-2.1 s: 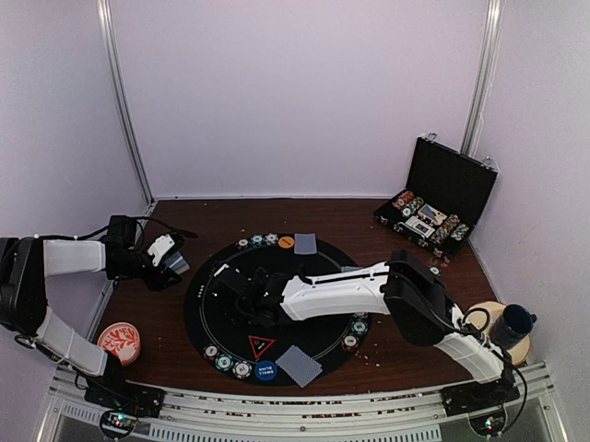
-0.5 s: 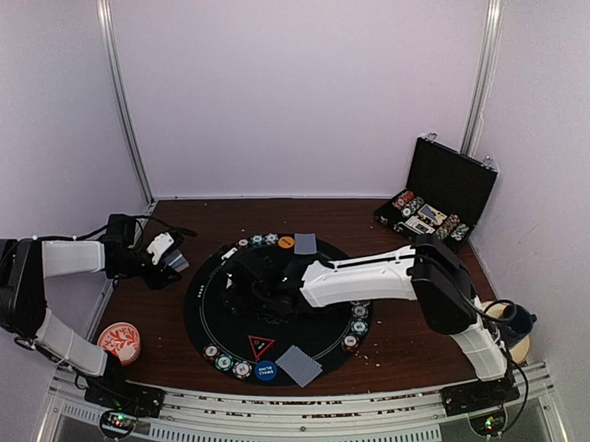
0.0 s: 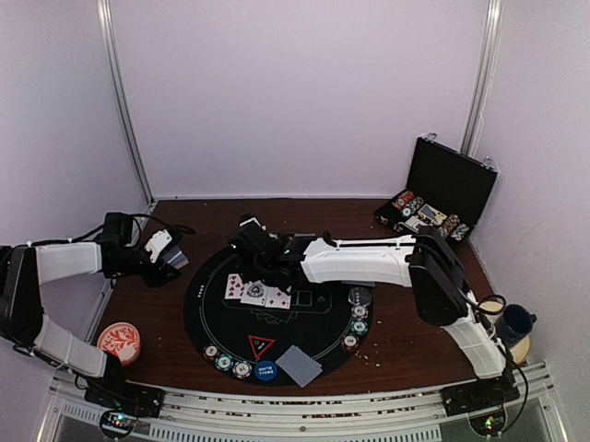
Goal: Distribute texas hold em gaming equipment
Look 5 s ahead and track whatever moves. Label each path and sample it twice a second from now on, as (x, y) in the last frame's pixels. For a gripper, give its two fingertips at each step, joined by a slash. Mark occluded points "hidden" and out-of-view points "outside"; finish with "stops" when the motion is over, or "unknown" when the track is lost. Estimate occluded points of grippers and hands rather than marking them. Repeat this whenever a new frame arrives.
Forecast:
blue-backed card deck: (173, 259) (193, 269) (201, 278) (209, 288) (217, 297) stops
blue-backed playing card: (173, 257) (193, 267) (201, 276) (210, 286) (219, 295) (219, 296) (232, 296) (263, 293) (299, 285) (315, 289) (313, 294)
left gripper: (172, 257)/(180, 274) (193, 264)/(195, 281) (201, 273)/(202, 290) (210, 282)/(209, 298) (218, 292)/(216, 307) stops
right gripper: (235, 262)/(242, 281) (257, 262)/(264, 287) (247, 268)/(252, 291) (236, 274)/(240, 295) (225, 281)/(228, 299) (223, 290)/(225, 297) (236, 291)/(238, 296) (266, 287)/(267, 290) (304, 284)/(305, 288) (317, 292)/(317, 297) (312, 299)/(313, 303)

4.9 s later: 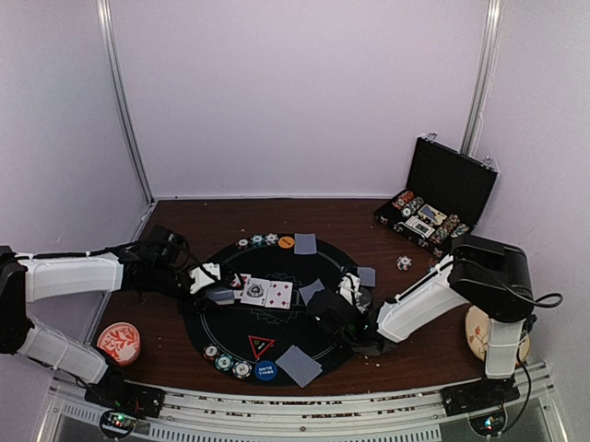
blue-backed playing card: (313, 294) (311, 297) (308, 299) (305, 300) (303, 300) stops
right gripper: (313, 298)/(313, 303) (308, 302)/(309, 307) (306, 304)/(307, 309) (304, 305)/(304, 309) (302, 305)/(303, 309) (301, 303)/(302, 308) (300, 301)/(301, 305) (299, 299)/(300, 304) (297, 296)/(297, 304) (294, 292)/(294, 311) (282, 286)/(283, 308)

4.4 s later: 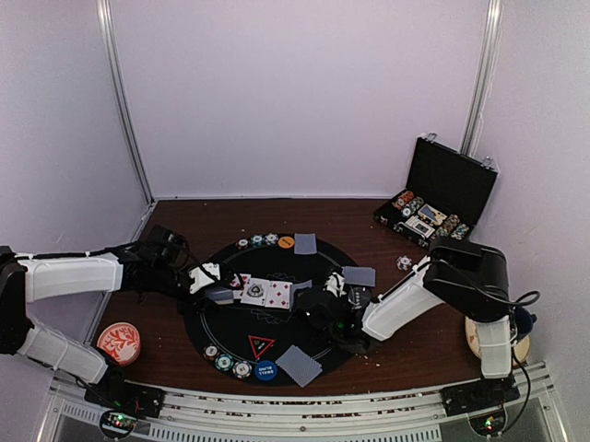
blue-backed card deck: (217, 294) (215, 293) (214, 291) (214, 296) (214, 307) stops
blue-backed playing card: (218, 292) (217, 291) (216, 290) (216, 294) (217, 305) (219, 307) (227, 307) (237, 307) (286, 283) (307, 284) (325, 287)
left gripper: (218, 288)/(216, 304) (216, 287)/(215, 303) (215, 286)/(213, 302) (215, 291)/(212, 306) (214, 302)/(211, 317) stops
right gripper: (296, 293)/(295, 311) (283, 287)/(285, 308) (271, 281)/(275, 305) (241, 280)/(247, 305) (222, 292)/(227, 312) (222, 301)/(225, 309) (233, 300)/(235, 305) (245, 296)/(247, 300) (297, 277)/(298, 282) (311, 284)/(311, 288) (321, 292)/(322, 296)

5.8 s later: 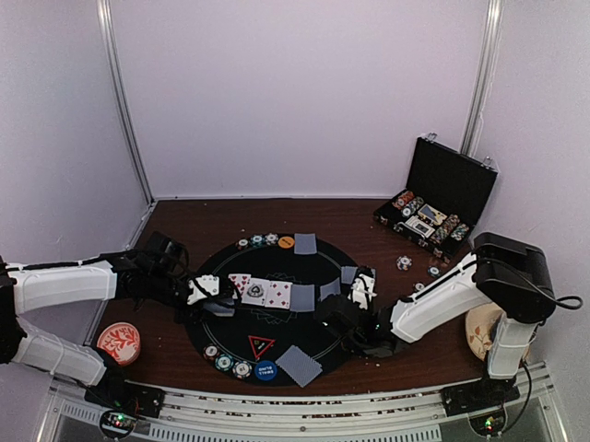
blue-backed card deck: (217, 307) (217, 307) (217, 307) (217, 307) (217, 307) (215, 304) (210, 289) (205, 265) (204, 258) (204, 264) (204, 268)
left gripper: (217, 301)/(214, 317) (217, 301)/(214, 317) (217, 301)/(214, 317) (217, 301)/(214, 317) (217, 301)/(214, 317) (216, 299)/(213, 314) (212, 284)/(208, 300) (207, 261)/(203, 277) (205, 255)/(201, 269) (202, 262)/(200, 276) (197, 267)/(197, 282)
right gripper: (323, 301)/(324, 306) (326, 304)/(327, 308) (336, 305)/(337, 309) (331, 300)/(331, 307) (329, 297)/(325, 313) (328, 288)/(322, 306) (327, 267)/(321, 290) (344, 252)/(340, 279) (368, 255)/(367, 283) stops

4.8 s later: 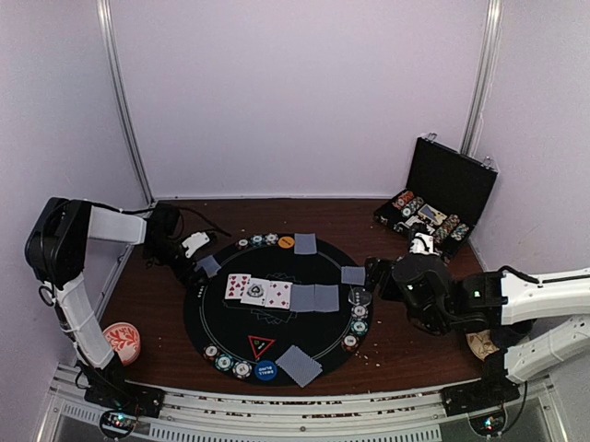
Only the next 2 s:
left gripper: (199, 266)/(199, 281) (195, 268)/(195, 283) (181, 261)/(163, 275) (150, 251)/(137, 279) (147, 247)/(135, 279)
right gripper: (368, 260)/(367, 288) (371, 251)/(371, 281) (379, 242)/(380, 273) (391, 258)/(390, 290) (397, 253)/(395, 287)

